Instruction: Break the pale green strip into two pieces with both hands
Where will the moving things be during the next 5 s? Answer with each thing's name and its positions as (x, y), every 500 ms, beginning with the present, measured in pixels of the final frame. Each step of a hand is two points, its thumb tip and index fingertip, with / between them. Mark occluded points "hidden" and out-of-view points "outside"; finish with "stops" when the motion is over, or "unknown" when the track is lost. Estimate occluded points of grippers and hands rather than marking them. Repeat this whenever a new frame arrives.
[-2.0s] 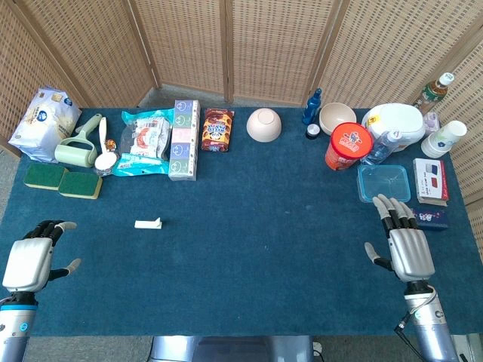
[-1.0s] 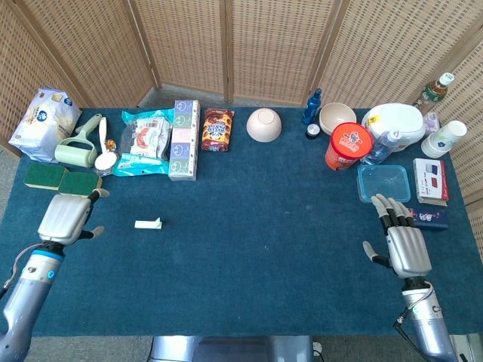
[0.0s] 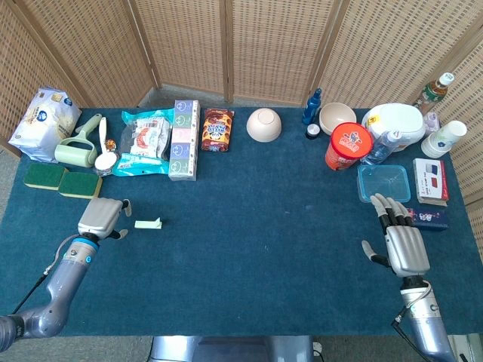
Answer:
pale green paper strip pad: (148, 225) (148, 225) (148, 225) (148, 224) (149, 224) (149, 224) (149, 219) (146, 213) (148, 216) (159, 220) (179, 227)
thin pale green paper slip: (150, 223) (150, 223) (150, 223) (150, 223) (151, 223) (152, 223) (153, 218) (150, 213) (151, 216) (162, 221) (182, 228)
left robot hand: (127, 231)/(129, 215) (134, 230)/(136, 218) (140, 228)/(142, 218) (141, 227)/(143, 219) (142, 227)/(144, 219) (143, 226)/(144, 219) (143, 221)/(144, 214) (139, 215)/(140, 208) (140, 217)/(142, 210) (151, 221)/(154, 214) (170, 226)/(175, 219)
right robot hand: (364, 241)/(372, 196) (368, 242)/(377, 198) (371, 242)/(381, 198) (374, 243)/(385, 198) (376, 243)/(387, 198) (377, 243)/(390, 198) (377, 242)/(391, 198) (370, 241)/(383, 197) (347, 242)/(355, 197) (322, 239)/(324, 198) (296, 233)/(297, 190)

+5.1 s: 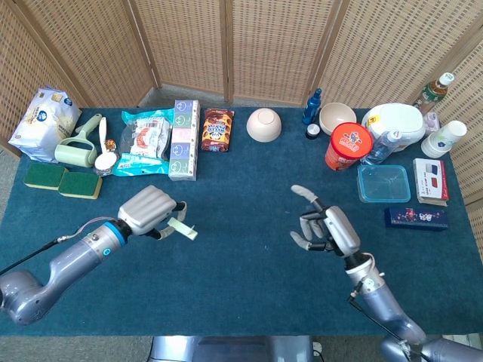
pale green paper strip pad: (183, 228) (194, 224) (205, 224) (220, 225) (235, 225) (239, 226) (238, 227) (238, 226) (238, 225) (237, 223) (233, 220)
thin pale green paper slip: (186, 229) (198, 225) (209, 225) (225, 226) (239, 227) (243, 227) (242, 228) (242, 227) (242, 227) (243, 226) (245, 223)
left robot hand: (174, 227)/(180, 220) (186, 223)/(191, 216) (197, 222)/(203, 216) (212, 223)/(218, 217) (227, 224)/(232, 217) (231, 224)/(237, 218) (230, 225)/(236, 219) (230, 224)/(235, 218) (230, 224)/(235, 217) (229, 221)/(235, 215) (225, 218)/(230, 212)
right robot hand: (291, 232)/(292, 188) (276, 236)/(270, 211) (267, 234)/(261, 215) (260, 232)/(254, 215) (256, 234)/(251, 219) (254, 235)/(250, 222) (254, 233)/(252, 224) stops

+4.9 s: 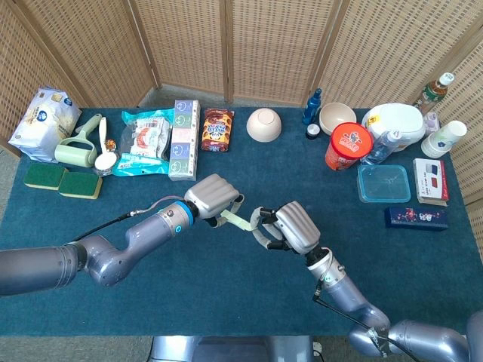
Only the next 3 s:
pale green paper strip pad: (235, 220) (223, 218) (201, 211) (181, 210) (176, 209) (170, 218) (170, 218)
thin pale green paper slip: (243, 224) (251, 221) (275, 225) (290, 217) (290, 236) stops
left robot hand: (227, 219)/(232, 213) (215, 216)/(220, 210) (192, 211)/(198, 204) (174, 212)/(178, 203) (168, 211)/(171, 203) (168, 217)/(180, 189) (123, 222)/(125, 187)
right robot hand: (254, 230)/(253, 226) (261, 228)/(260, 224) (281, 225)/(280, 221) (297, 229)/(292, 204) (304, 237)/(301, 190) (309, 233)/(308, 185) (325, 227)/(325, 179)

